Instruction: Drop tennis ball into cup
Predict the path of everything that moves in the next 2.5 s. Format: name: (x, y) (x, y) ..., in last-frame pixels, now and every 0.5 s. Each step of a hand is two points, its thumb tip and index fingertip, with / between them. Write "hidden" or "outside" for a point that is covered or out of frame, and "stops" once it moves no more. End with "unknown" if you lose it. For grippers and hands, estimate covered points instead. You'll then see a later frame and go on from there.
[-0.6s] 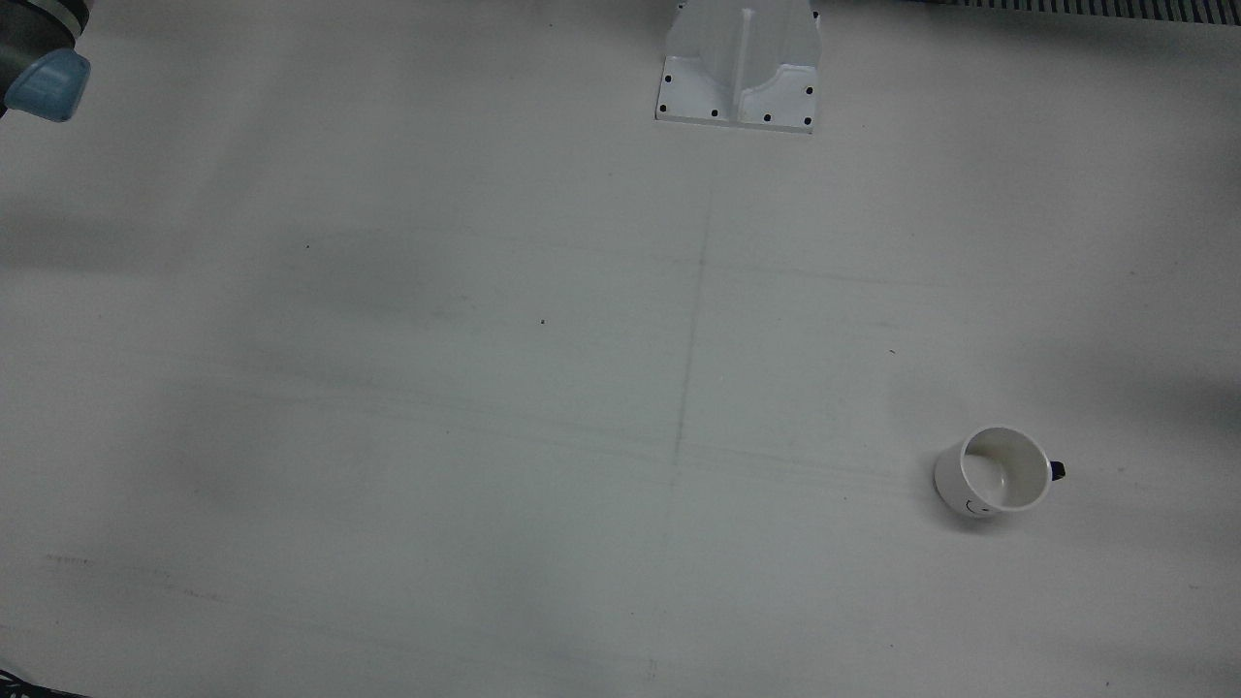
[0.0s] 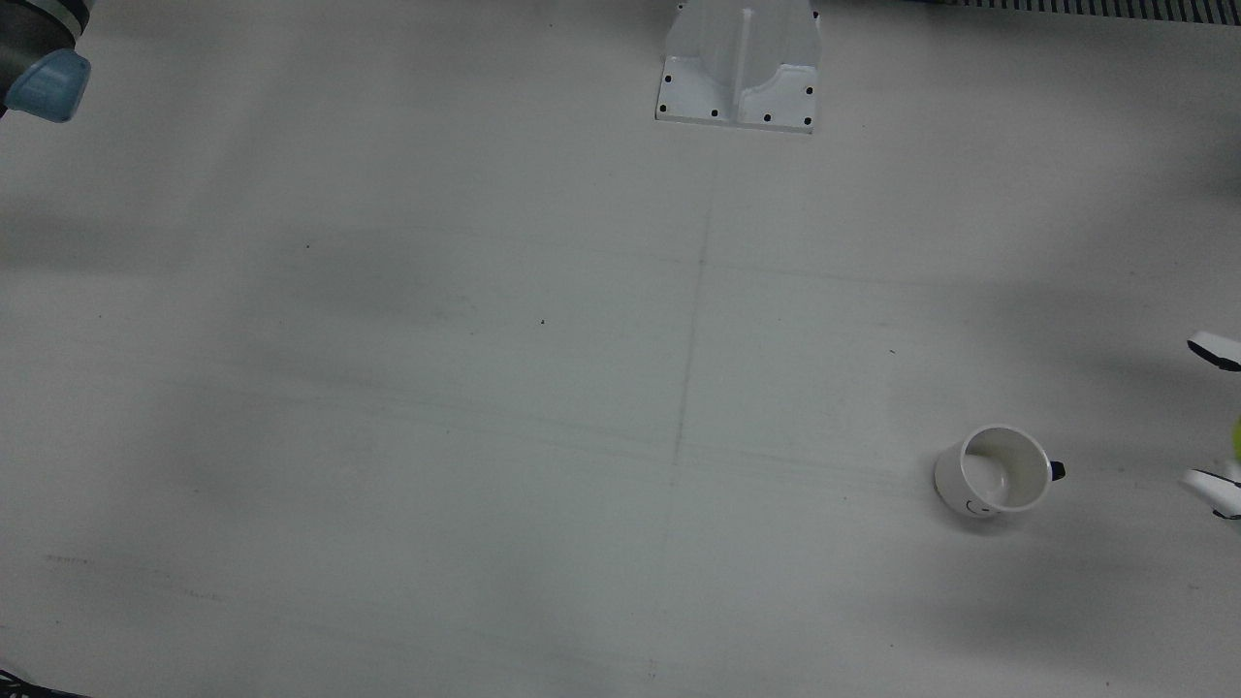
yellow-green tennis ball: (1239, 440) (1194, 434) (1147, 428) (1100, 426) (1053, 449) (1006, 472)
white and black robot hand: (1191, 343)/(1185, 477) (1140, 336)/(1123, 477) (1090, 330)/(1061, 477) (1049, 323)/(1014, 482) (1080, 317)/(1080, 523) (1112, 312)/(1145, 564)

